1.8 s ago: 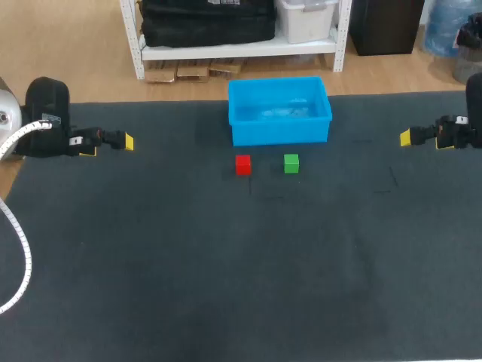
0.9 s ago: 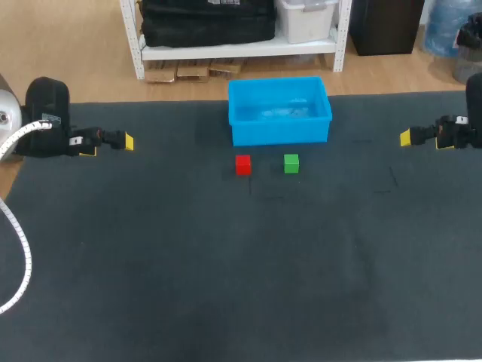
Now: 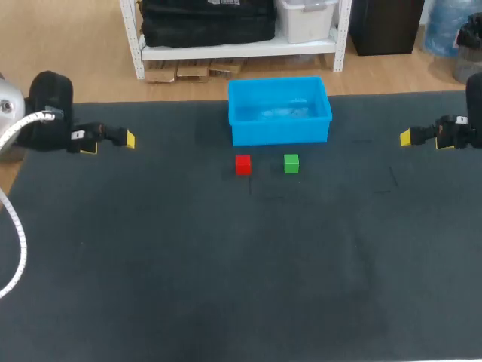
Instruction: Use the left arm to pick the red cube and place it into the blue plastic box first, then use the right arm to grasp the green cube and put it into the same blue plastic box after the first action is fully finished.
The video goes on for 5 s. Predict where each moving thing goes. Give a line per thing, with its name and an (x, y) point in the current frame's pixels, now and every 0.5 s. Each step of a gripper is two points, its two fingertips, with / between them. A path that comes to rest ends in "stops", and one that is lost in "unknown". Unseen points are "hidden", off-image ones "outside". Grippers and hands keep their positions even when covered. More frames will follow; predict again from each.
left gripper: (134, 143)/(96, 149) (156, 132)/(116, 139) (181, 128)/(140, 133) (209, 126)/(165, 132) (230, 127)/(185, 133) (241, 129)/(194, 134) (245, 132)/(199, 135) (249, 136)/(203, 136) (256, 139)/(210, 140) (258, 146)/(212, 148) (260, 152)/(215, 153)

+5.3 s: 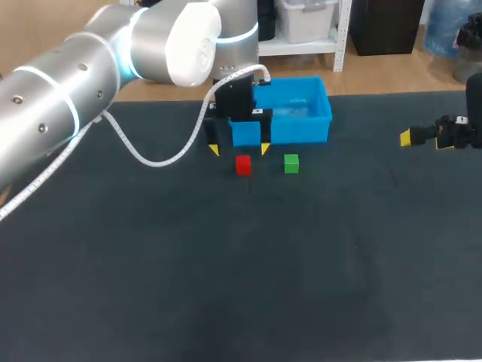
red cube: (243, 165) (243, 165) (243, 165) (243, 165) (243, 165) (243, 165) (243, 165) (242, 165) (239, 164) (236, 157) (236, 145)
left gripper: (262, 155)/(218, 155) (262, 160)/(218, 160) (261, 164)/(218, 165) (261, 168)/(218, 168) (260, 171)/(219, 171) (261, 174)/(220, 173) (259, 175)/(221, 174) (252, 173)/(229, 173) (248, 172)/(231, 172) (245, 166)/(228, 165) (245, 154)/(227, 153)

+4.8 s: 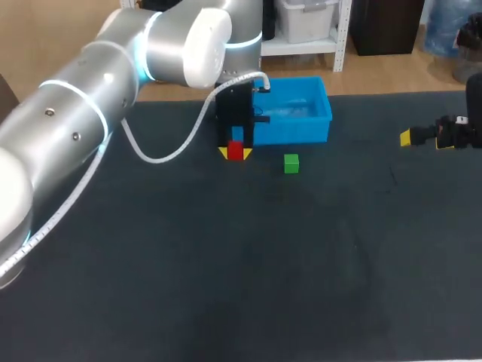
red cube: (235, 150) (236, 137) (233, 121) (232, 105) (236, 88) (236, 70) (240, 51) (244, 50) (248, 49) (251, 50) (254, 58)
left gripper: (244, 159)/(227, 158) (246, 146)/(227, 145) (243, 130)/(225, 130) (242, 114)/(224, 114) (246, 98)/(227, 97) (247, 80)/(228, 78) (251, 60)/(232, 59) (254, 59)/(236, 57) (258, 58)/(240, 56) (261, 59)/(244, 57) (265, 67)/(247, 65)

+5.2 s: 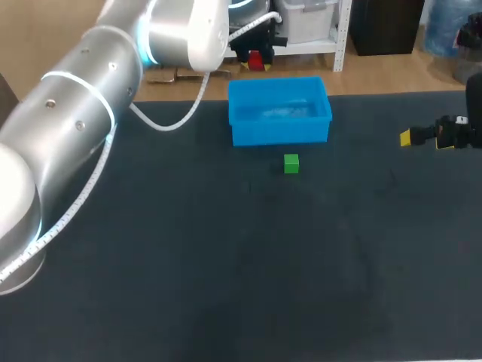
red cube: (255, 61) (257, 69) (252, 83) (261, 122) stops
left gripper: (266, 70)/(249, 69) (267, 78)/(249, 76) (262, 92)/(246, 90) (269, 93)/(240, 91) (274, 94)/(233, 90) (271, 91)/(230, 88) (259, 89)/(218, 87) (243, 94)/(202, 93) (227, 109)/(189, 109) (219, 118)/(181, 119) (215, 124)/(178, 123)

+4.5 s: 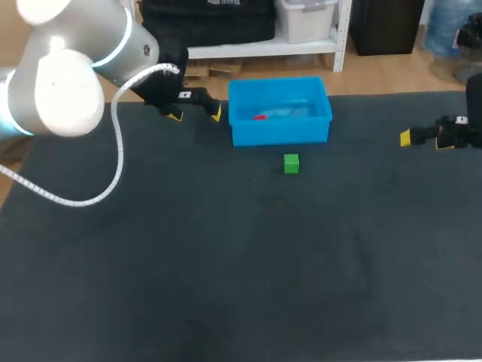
left gripper: (219, 118)/(181, 119) (215, 124)/(178, 123) (210, 131)/(175, 127) (206, 137)/(172, 131) stops
right gripper: (401, 140)/(437, 144) (401, 140)/(437, 144) (401, 140)/(437, 144) (401, 140)/(437, 144) (399, 140)/(435, 143) (397, 140)/(433, 141) (386, 141)/(423, 141) (364, 144)/(403, 142) (341, 147)/(382, 143) (320, 150)/(362, 145) (301, 151)/(344, 146)

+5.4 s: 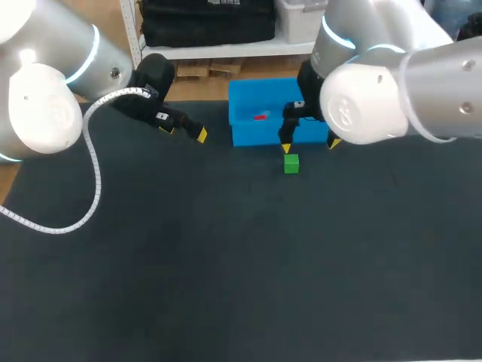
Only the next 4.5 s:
green cube: (291, 164) (291, 164) (291, 164) (291, 164) (291, 164) (291, 164) (291, 164) (292, 162) (293, 156) (294, 151)
right gripper: (287, 152)/(330, 148) (280, 156)/(322, 151) (274, 161)/(316, 155) (270, 165)/(312, 159) (267, 163)/(309, 160) (270, 167)/(311, 164) (270, 171)/(311, 168) (272, 171)/(308, 168) (278, 165)/(306, 162) (285, 160)/(303, 157)

